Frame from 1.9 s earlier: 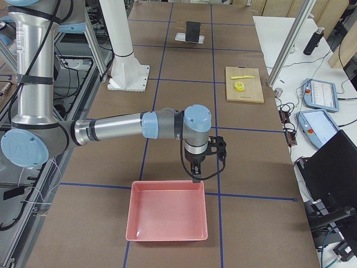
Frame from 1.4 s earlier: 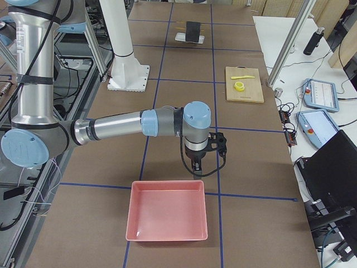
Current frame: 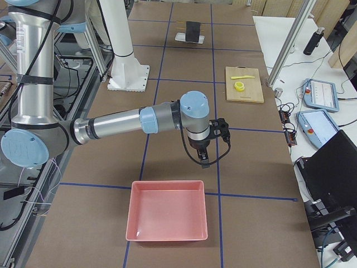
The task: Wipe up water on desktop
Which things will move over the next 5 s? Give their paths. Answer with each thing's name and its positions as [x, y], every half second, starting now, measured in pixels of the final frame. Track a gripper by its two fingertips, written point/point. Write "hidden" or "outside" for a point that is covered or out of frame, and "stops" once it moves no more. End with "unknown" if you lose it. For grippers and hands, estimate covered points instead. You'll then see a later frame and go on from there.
grey cloth with pink underside: [193, 32] [193, 32] [193, 32] [193, 32] [193, 32] [193, 32] [193, 32] [194, 30] [200, 28] [207, 26] [212, 27]
robot's left gripper: outside outside [203, 6]/[201, 10] [199, 17]/[197, 19] [197, 22]/[196, 24] [197, 24]/[196, 25] [197, 24]/[196, 24] [197, 23]/[197, 23] [201, 19]/[201, 19] [209, 17]/[209, 17] [215, 16]/[215, 16]
robot's right gripper: [200, 147]/[205, 166] [200, 145]/[205, 164] [199, 145]/[204, 164] [199, 146]/[204, 164] [199, 147]/[204, 165] [198, 147]/[204, 165] [199, 147]/[204, 165] [199, 146]/[205, 164] [204, 135]/[211, 152] [209, 111]/[221, 123] [209, 82]/[222, 91]

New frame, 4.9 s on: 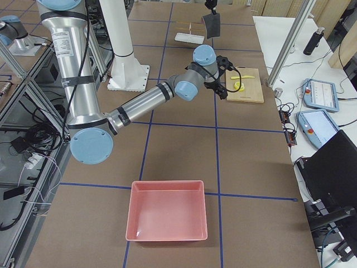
grey cloth with pink underside: [212, 25] [212, 30] [211, 35] [210, 37] [206, 39] [201, 40] [200, 40] [200, 42] [202, 48] [206, 58] [210, 68]
robot's left gripper: [214, 15]/[214, 15] [215, 21]/[215, 21] [214, 24]/[215, 24] [214, 27]/[214, 27] [208, 29]/[209, 28] [203, 29]/[203, 29] [202, 30]/[202, 29] [202, 30]/[202, 30] [200, 33]/[204, 29] [199, 34]/[202, 32] [202, 26]/[201, 29]
robot's right gripper: [210, 89]/[222, 99] [208, 69]/[220, 75] [201, 59]/[213, 63] [194, 55]/[205, 58] [191, 54]/[202, 56] [192, 54]/[202, 57] [196, 56]/[199, 57] [199, 57]/[199, 58] [206, 54]/[206, 54] [215, 53]/[215, 53] [223, 61]/[223, 61]

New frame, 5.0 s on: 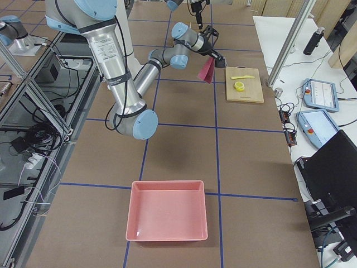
grey cloth with pink underside: [210, 68] [216, 78] [217, 92] [215, 108] [212, 123] [210, 121] [208, 119] [205, 117] [197, 105] [192, 119] [186, 134]
robot's left gripper: [202, 26]/[201, 29] [204, 13]/[202, 18] [202, 0]/[199, 7] outside stops
robot's right gripper: [223, 61]/[223, 61] [228, 72]/[228, 72] [232, 84]/[232, 84] [230, 97]/[230, 98] [213, 131]/[214, 132] [204, 155]/[205, 155] [209, 129]/[209, 130] [201, 100]/[201, 100] [191, 103]/[191, 103] [178, 128]/[178, 128] [171, 156]/[172, 156]

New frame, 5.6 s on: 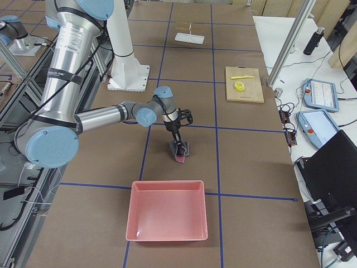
grey cloth with pink underside: [180, 151] [179, 134] [177, 117] [176, 101] [175, 111] [173, 123] [172, 135] [177, 114] [183, 89] [189, 94] [196, 116]
robot's right gripper: [180, 147]/[180, 147] [181, 112]/[181, 112] [176, 90]/[176, 90] [171, 106]/[171, 106] [165, 129]/[165, 130] [165, 150]/[165, 150] [173, 137]/[173, 137] [175, 102]/[175, 102] [180, 80]/[180, 80] [195, 77]/[195, 77] [205, 97]/[205, 98]

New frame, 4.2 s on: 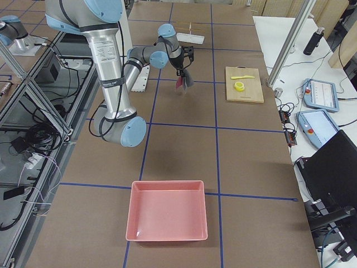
grey cloth with pink underside: [185, 80] [192, 102] [199, 123] [182, 160] [161, 197] [157, 200] [154, 203] [155, 210] [156, 214] stops
robot's right gripper: [184, 77]/[184, 77] [201, 80]/[201, 81] [203, 111]/[203, 111] [182, 161]/[182, 162] [149, 194]/[149, 194] [144, 199]/[144, 200] [145, 200]/[145, 201] [150, 184]/[152, 201] [175, 163]/[174, 184] [183, 158]/[182, 177] [183, 163]/[183, 181]

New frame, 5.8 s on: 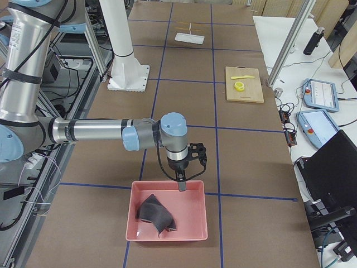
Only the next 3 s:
robot's right gripper: [180, 172]/[183, 190] [174, 173]/[176, 191] [176, 169]/[178, 187] [176, 167]/[179, 185] [177, 164]/[179, 183] [177, 162]/[180, 180] [177, 159]/[180, 178]

